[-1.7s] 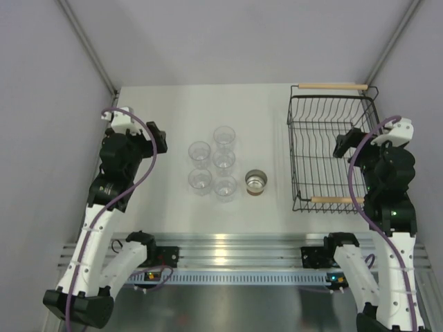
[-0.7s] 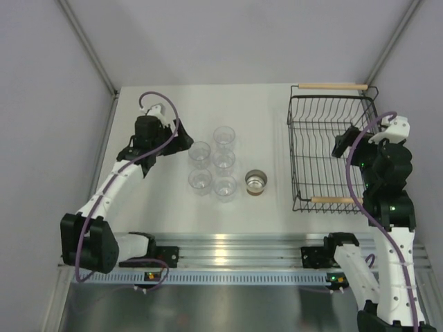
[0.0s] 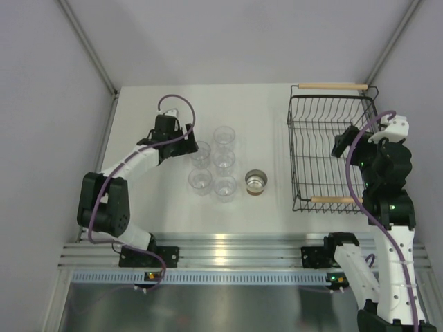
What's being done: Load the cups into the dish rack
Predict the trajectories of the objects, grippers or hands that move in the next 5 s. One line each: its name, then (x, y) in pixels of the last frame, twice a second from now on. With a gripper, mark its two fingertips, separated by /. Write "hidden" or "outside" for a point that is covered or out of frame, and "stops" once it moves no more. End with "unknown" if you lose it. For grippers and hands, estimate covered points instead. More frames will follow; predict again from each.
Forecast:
clear plastic cup: (200, 154) (202, 151) (200, 149) (193, 141) (202, 131) (215, 131) (226, 129) (250, 132) (270, 134) (286, 136) (295, 141)
robot's left gripper: (178, 152)/(197, 148) (191, 148)/(196, 148) (193, 147)/(194, 147) (180, 137)/(181, 136) (192, 130)/(193, 129) (205, 126)/(206, 126) (214, 121)/(214, 121) (244, 127)/(244, 127) (266, 128)/(266, 128) (281, 128)/(281, 128) (288, 134)/(288, 134)
robot's right gripper: (337, 136)/(367, 142) (338, 136)/(368, 142) (339, 136)/(369, 142) (339, 136)/(369, 142) (333, 137)/(362, 142) (314, 135)/(338, 135) (302, 137)/(314, 132) (303, 144)/(307, 131) (304, 146)/(302, 133) (300, 145)/(297, 135) (300, 146)/(296, 135)

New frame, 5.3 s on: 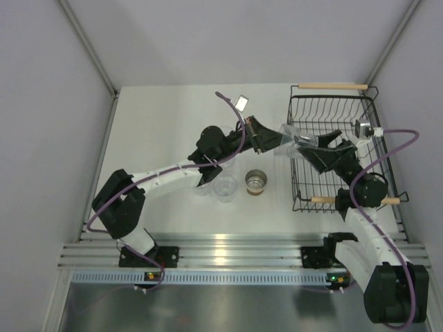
clear plastic cup: (297, 143) (298, 144) (300, 142) (303, 138) (318, 119) (324, 150) (318, 168) (311, 179) (310, 184) stops
robot's left gripper: (291, 137)/(291, 137) (292, 138)/(293, 138) (284, 135)/(289, 136) (251, 135)/(264, 141) (214, 109)/(235, 117) (197, 121)/(218, 126) (190, 127)/(211, 132) (184, 125)/(205, 129) stops
robot's right gripper: (300, 146)/(296, 136) (299, 144)/(297, 136) (300, 152)/(301, 139) (301, 138)/(310, 130) (315, 112)/(333, 112) (319, 144)/(339, 148) (309, 169)/(329, 170) (303, 177)/(322, 177) (299, 183)/(318, 184) (300, 186)/(320, 187) (302, 186)/(321, 187)

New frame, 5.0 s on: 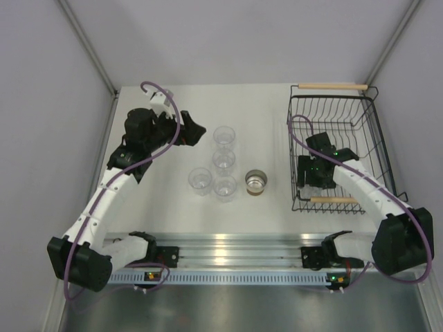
clear plastic cup: (201, 181) (201, 181) (201, 181) (201, 181) (201, 181) (201, 181) (201, 181) (200, 181) (197, 180) (197, 163) (216, 152)
robot's left gripper: (184, 126)/(204, 129) (183, 126)/(204, 128) (183, 126)/(203, 129) (182, 128)/(203, 130) (181, 145)/(200, 144) (176, 170)/(194, 166) (175, 177)/(193, 173) (182, 182)/(195, 179) (189, 180)/(191, 180) (189, 163)/(190, 162) (210, 148)/(211, 148)
robot's right gripper: (302, 186)/(321, 187) (297, 188)/(323, 189) (299, 186)/(325, 187) (304, 165)/(332, 168) (314, 157)/(343, 159) (313, 152)/(343, 154) (313, 151)/(342, 153) (312, 154)/(341, 156) (312, 155)/(341, 157) (310, 154)/(339, 156) (291, 149)/(314, 146)

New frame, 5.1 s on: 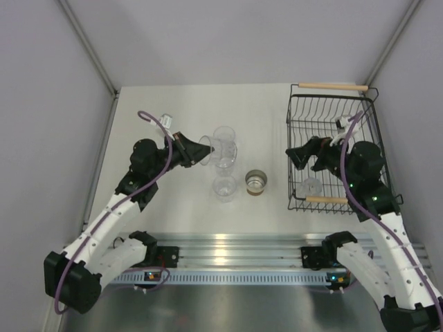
clear plastic cup: (218, 151) (231, 150) (246, 147) (258, 148) (268, 149) (274, 150) (275, 150) (275, 150) (286, 146) (309, 140) (324, 142)
robot's left gripper: (212, 148)/(213, 147) (230, 145)/(230, 145) (244, 142)/(245, 142) (257, 142)/(257, 142) (268, 147)/(268, 146) (274, 146)/(274, 146) (274, 147)/(274, 147) (267, 153)/(267, 153) (237, 148)/(241, 150) (195, 116)/(204, 117) (174, 122)/(185, 122)
robot's right gripper: (288, 149)/(309, 146) (277, 151)/(286, 143) (279, 159)/(278, 145) (278, 162)/(276, 147) (277, 162)/(276, 146) (277, 158)/(276, 148) (277, 159)/(277, 148) (276, 159)/(279, 148) (287, 139)/(295, 130) (323, 116)/(338, 118) (319, 141)/(338, 145)

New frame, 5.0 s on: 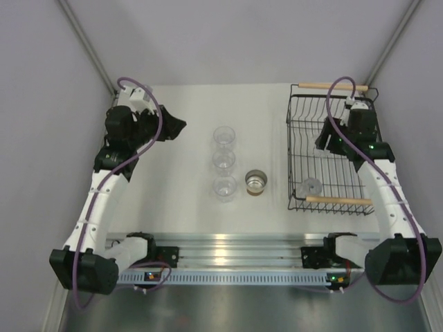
clear plastic cup: (323, 144) (310, 155) (305, 160) stops
robot's left gripper: (174, 122)/(185, 122) (172, 122)/(184, 122) (173, 122)/(184, 123) (172, 123)/(185, 123) (168, 123)/(188, 124) (168, 123)/(188, 124) (168, 123)/(188, 124) (170, 125)/(190, 125) (179, 131)/(196, 130) (200, 118)/(219, 119) (200, 126)/(218, 129)
robot's right gripper: (318, 142)/(336, 146) (304, 154)/(322, 155) (297, 159)/(315, 159) (296, 158)/(314, 158) (296, 158)/(314, 158) (295, 160)/(318, 160) (302, 153)/(326, 154) (313, 143)/(340, 145) (316, 138)/(345, 142) (321, 139)/(350, 142) (323, 139)/(353, 143)

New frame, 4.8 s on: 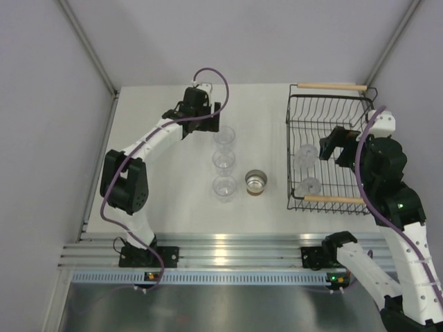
clear plastic cup: (224, 138) (224, 138) (223, 138) (218, 135) (216, 113) (229, 114) (237, 122) (252, 131) (274, 138) (285, 134) (292, 138)
robot's left gripper: (199, 124)/(217, 126) (202, 134)/(219, 136) (214, 137)/(215, 137) (209, 134)/(210, 134) (202, 106)/(204, 106) (219, 113)/(220, 113) (232, 118)/(233, 118) (248, 127)/(248, 127) (272, 135)/(272, 135) (282, 131)/(282, 131) (288, 128)/(288, 128)
robot's right gripper: (323, 139)/(353, 142) (322, 142)/(351, 145) (322, 144)/(352, 148) (325, 145)/(355, 149) (324, 146)/(354, 149) (311, 147)/(338, 149) (294, 144)/(311, 140) (292, 149)/(299, 135) (291, 153)/(295, 138) (294, 149)/(301, 133) (299, 147)/(308, 129)

